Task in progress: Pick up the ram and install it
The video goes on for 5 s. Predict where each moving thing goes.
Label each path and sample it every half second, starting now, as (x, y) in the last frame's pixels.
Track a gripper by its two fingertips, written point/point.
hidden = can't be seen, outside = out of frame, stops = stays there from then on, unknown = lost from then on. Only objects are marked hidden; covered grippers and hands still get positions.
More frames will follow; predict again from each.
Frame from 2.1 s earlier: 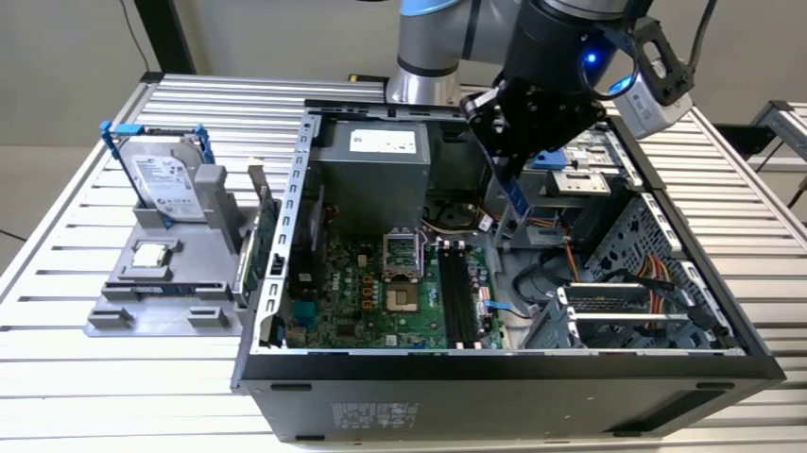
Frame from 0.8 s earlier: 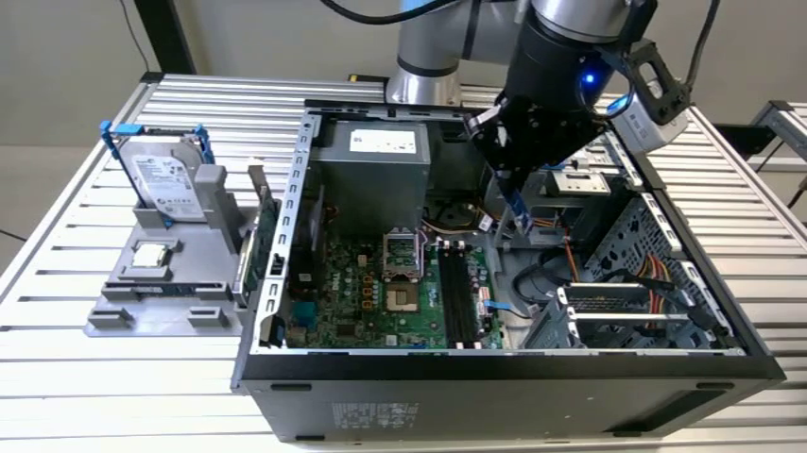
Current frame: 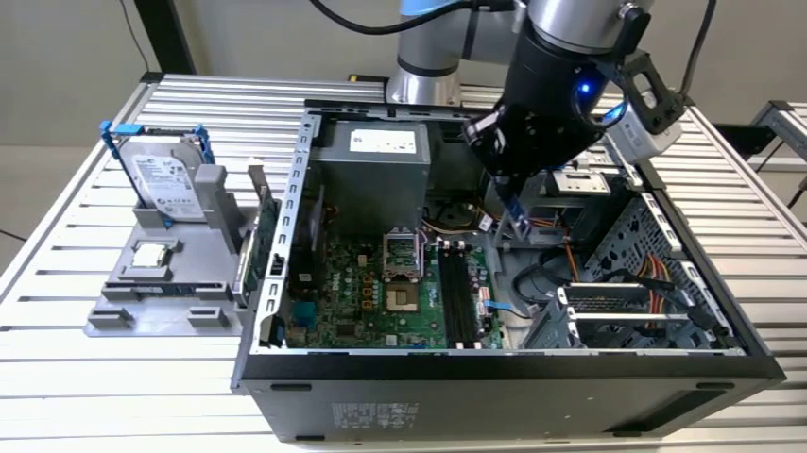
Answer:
RAM stick: (507, 200) (504, 205) (502, 210) (499, 215) (497, 221) (495, 226) (493, 232) (492, 237) (491, 242) (489, 248) (489, 258)
gripper: (506, 196)/(506, 196) (504, 200)/(504, 200) (502, 205)/(502, 205) (500, 210)/(500, 210) (498, 216)/(498, 216) (496, 221)/(496, 221) (495, 226)/(495, 226) (494, 231)/(494, 231) (494, 235)/(494, 235) (493, 243)/(493, 243) (492, 252)/(492, 252)

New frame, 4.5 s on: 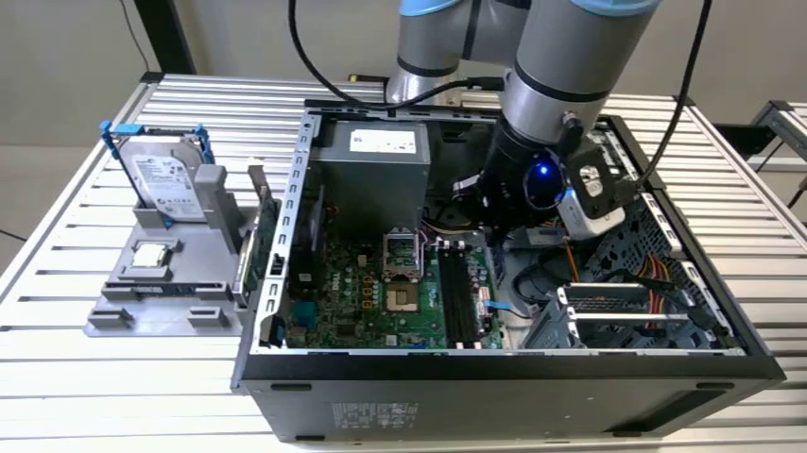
RAM stick: (489, 248) (489, 258) (487, 268) (479, 276) (476, 280) (475, 282) (474, 283) (473, 285) stops
gripper: (493, 243)/(493, 243) (492, 252)/(492, 252) (492, 264)/(492, 264) (488, 272)/(488, 272) (479, 276)/(479, 276) (478, 277)/(478, 277) (478, 280)/(478, 280) (477, 282)/(477, 282) stops

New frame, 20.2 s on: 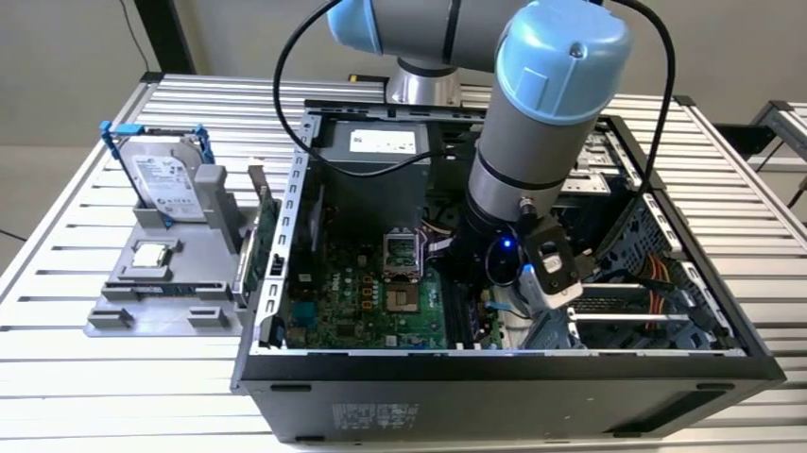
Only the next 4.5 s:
gripper: (470, 295)/(470, 295) (470, 295)/(470, 295) (507, 292)/(437, 288) (511, 284)/(440, 279) (516, 275)/(442, 271) (477, 279)/(477, 279) stops

